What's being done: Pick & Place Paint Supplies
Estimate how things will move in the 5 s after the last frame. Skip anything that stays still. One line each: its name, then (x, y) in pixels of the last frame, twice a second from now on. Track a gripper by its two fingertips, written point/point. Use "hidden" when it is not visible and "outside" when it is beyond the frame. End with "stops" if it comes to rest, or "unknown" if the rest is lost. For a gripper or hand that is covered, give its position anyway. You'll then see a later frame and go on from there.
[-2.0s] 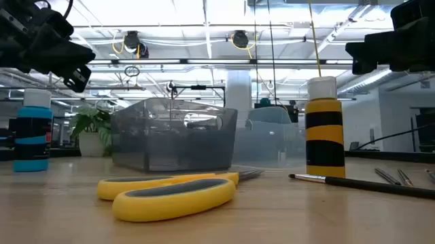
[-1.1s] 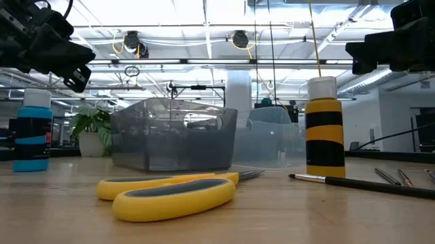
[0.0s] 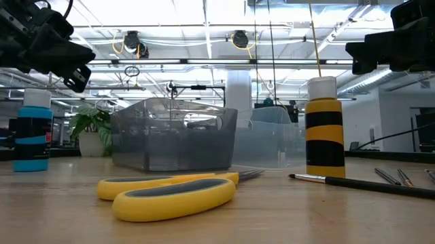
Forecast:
robot's right gripper: (365, 63)/(349, 68) (365, 63)/(349, 68) (365, 63)/(349, 68) (365, 63)/(349, 68) (365, 63)/(349, 68) (364, 62)/(349, 67) (376, 11)/(357, 23) outside/(359, 9) outside outside/(366, 3) outside/(427, 56)

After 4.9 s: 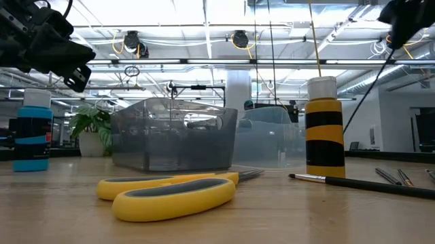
robot's right gripper: (432, 34)/(406, 53) outside outside outside outside outside outside outside outside outside (432, 81)/(419, 85)

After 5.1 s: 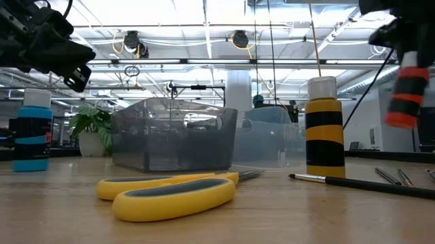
red paint bottle with black stripes: (408, 91) (304, 68) (243, 88) (244, 111) (245, 135) stops
robot's right gripper: (417, 74)/(405, 78) (308, 54)/(304, 59) (249, 80)/(249, 82) (254, 115)/(255, 115) (259, 129)/(260, 129) (257, 132)/(258, 132) (278, 90)/(280, 92) outside/(310, 20) outside (349, 46)/(296, 58) (334, 108)/(293, 108)

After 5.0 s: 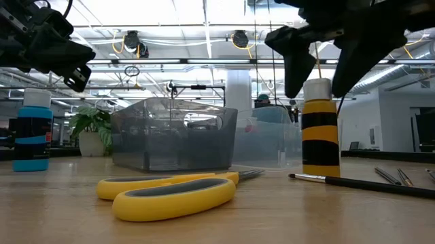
yellow paint bottle with black stripes: (320, 130) (320, 130) (320, 130) (321, 130) (320, 122) (319, 108) (318, 94) (316, 83) (313, 72) (286, 66) (279, 70)
robot's right gripper: (334, 108)/(293, 108) (338, 109)/(302, 111) (328, 107)/(299, 109) (325, 107)/(302, 109) (323, 107)/(304, 108) (323, 103)/(304, 105) (321, 72)/(303, 77) (326, 40)/(309, 48) (313, 49)/(301, 55) (288, 48)/(282, 52) (281, 53)/(279, 57)

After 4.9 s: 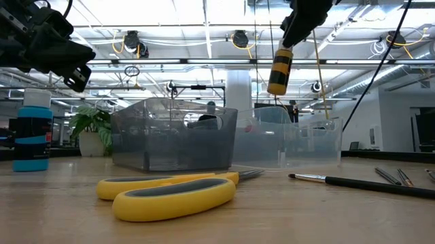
yellow paint bottle with black stripes: (281, 68) (270, 75) (258, 77) (256, 107) (257, 128) (263, 137) (266, 138) stops
robot's right gripper: (282, 51)/(279, 55) (274, 60)/(273, 63) (261, 65)/(262, 67) (258, 101)/(258, 102) (259, 120)/(259, 121) (261, 121)/(261, 122) (262, 122)/(262, 122) (262, 122)/(262, 122) (260, 120)/(261, 121) (264, 81)/(266, 83) (287, 10)/(284, 22)

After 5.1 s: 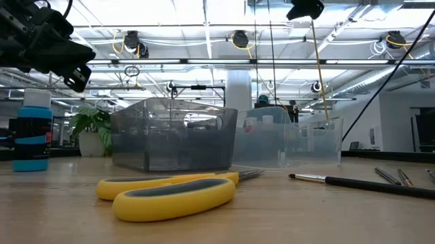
robot's left gripper: (94, 54)/(90, 51) (94, 54)/(90, 51) (94, 55)/(90, 51) (94, 55)/(90, 51) (94, 54)/(90, 51) (94, 54)/(90, 51) (94, 55)/(90, 51) (94, 55)/(90, 51) (94, 54)/(90, 51) (101, 27)/(98, 23) outside
robot's right gripper: (291, 5)/(287, 18) outside/(291, 10) outside/(293, 9) outside/(306, 6) (314, 23)/(304, 37) (333, 4)/(314, 22) outside/(318, 14) outside/(318, 13) (340, 5)/(318, 22) (330, 2)/(311, 18) outside/(306, 5)

